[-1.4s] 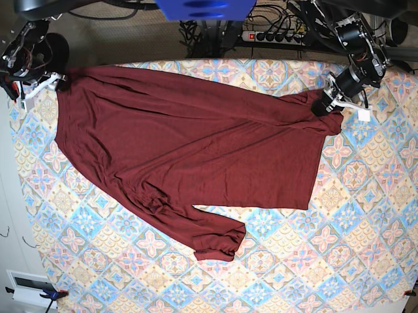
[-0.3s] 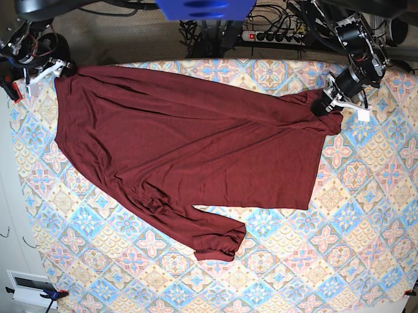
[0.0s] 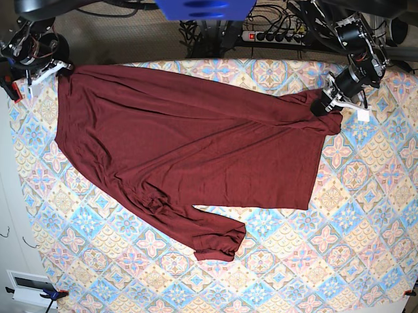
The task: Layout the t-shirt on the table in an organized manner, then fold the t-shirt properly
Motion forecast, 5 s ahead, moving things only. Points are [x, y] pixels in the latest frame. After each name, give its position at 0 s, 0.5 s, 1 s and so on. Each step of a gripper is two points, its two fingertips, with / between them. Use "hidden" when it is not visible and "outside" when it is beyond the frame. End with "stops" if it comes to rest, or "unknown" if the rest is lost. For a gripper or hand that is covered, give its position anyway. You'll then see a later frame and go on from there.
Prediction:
robot's right gripper: [73, 64]/[71, 63] [61, 70]/[60, 70] [58, 90]/[57, 90] [63, 87]/[62, 87] [60, 87]/[51, 84] [67, 95]/[54, 100] [82, 85]/[70, 96] [87, 78]/[76, 89] [82, 72]/[74, 81] [70, 91]/[69, 92] [59, 91]/[58, 92]

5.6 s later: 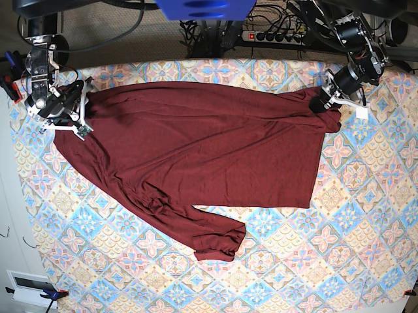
robot's right gripper: [79, 102]/[71, 110] [60, 100]/[50, 107] [70, 85]/[68, 87] [72, 104]/[70, 106] [76, 107]/[74, 108] [61, 116]/[59, 117] [40, 113]/[38, 114] [41, 96]/[30, 99] [61, 84]/[51, 84] [54, 90]/[44, 90] [46, 96]/[38, 98]

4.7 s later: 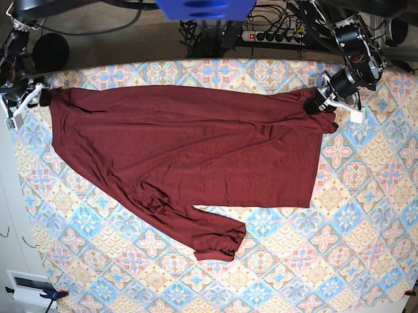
robot's left gripper: [304, 106]/[303, 107] [311, 105]/[307, 108] [323, 98]/[308, 105] [354, 146]/[338, 154] [318, 190]/[300, 198] [314, 197]/[296, 206] [306, 193]/[288, 202] [303, 192]/[288, 198] [290, 190]/[289, 190] [305, 189]/[304, 189] [326, 192]/[311, 201]
robot's right gripper: [49, 95]/[39, 96] [55, 96]/[47, 98] [57, 104]/[49, 106] [51, 130]/[42, 133] [50, 159]/[41, 162] [68, 171]/[60, 174] [67, 171]/[59, 174] [67, 173]/[59, 177] [73, 176]/[65, 179] [93, 182]/[85, 187] [94, 182]/[87, 187]

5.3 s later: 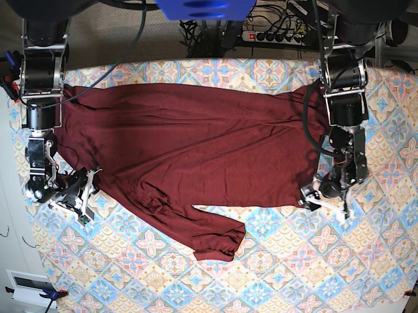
maroon long-sleeved t-shirt: [187, 152] [187, 152] [187, 152] [188, 151] [188, 150] [187, 151] [187, 151] [187, 151] [184, 151] [182, 146] [180, 136]
robot's left gripper: [318, 192]/[301, 200] [288, 192]/[279, 194] [294, 193]/[293, 193] [293, 191]/[291, 192] [296, 189]/[295, 190] [302, 190]/[301, 190] [308, 189]/[307, 189] [308, 189]/[307, 189] [305, 198]/[304, 198] [311, 181]/[310, 181] [321, 161]/[319, 161]
robot's right gripper: [93, 182]/[86, 187] [93, 182]/[86, 187] [94, 184]/[87, 188] [127, 181]/[117, 190] [116, 177]/[105, 185] [94, 189]/[82, 196] [98, 173]/[87, 179] [97, 174]/[96, 174] [71, 188]/[70, 188] [57, 172]/[56, 173] [54, 150]/[54, 150]

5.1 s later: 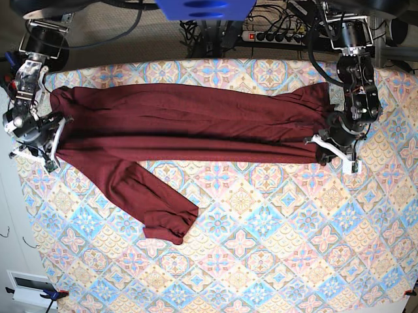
robot's left gripper: [320, 155]/[319, 156] [316, 138]/[315, 138] [325, 132]/[308, 131] [343, 152]/[324, 159] [336, 161]/[317, 169] [336, 161]/[317, 169] [336, 161]/[317, 169] [334, 157]/[316, 165] stops
robot's right gripper: [49, 143]/[48, 144] [49, 130]/[48, 130] [49, 121]/[38, 128] [64, 174]/[53, 182] [96, 181]/[85, 186] [124, 194]/[114, 199] [125, 189]/[115, 193] [125, 188]/[115, 192] [121, 185]/[111, 189] [114, 180]/[109, 183] [99, 181]/[98, 181]

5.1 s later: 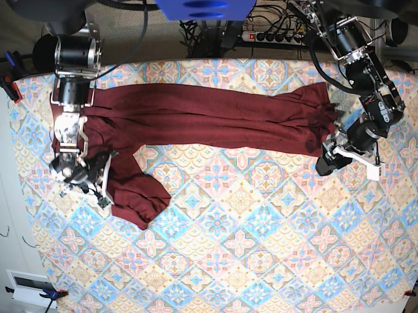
maroon long-sleeved t-shirt: [178, 127] [180, 124] [184, 122] [187, 121] [189, 121] stops
robot's left gripper: [334, 158]/[316, 165] [334, 158]/[316, 165] [333, 153]/[314, 160] [322, 151]/[303, 157] [310, 154]/[290, 159] [283, 156]/[263, 159] [238, 177]/[217, 179] [227, 181]/[206, 185] [229, 182]/[207, 185] [220, 181]/[198, 183] [212, 179]/[190, 178]
robot's right gripper: [96, 176]/[96, 176] [114, 161]/[113, 162] [146, 132]/[146, 132] [172, 128]/[172, 129] [195, 115]/[194, 116] [182, 115]/[178, 125] [139, 136]/[133, 144] [99, 172]/[92, 177] [87, 158]/[85, 160] [79, 129]/[77, 131] [69, 130]/[67, 131]

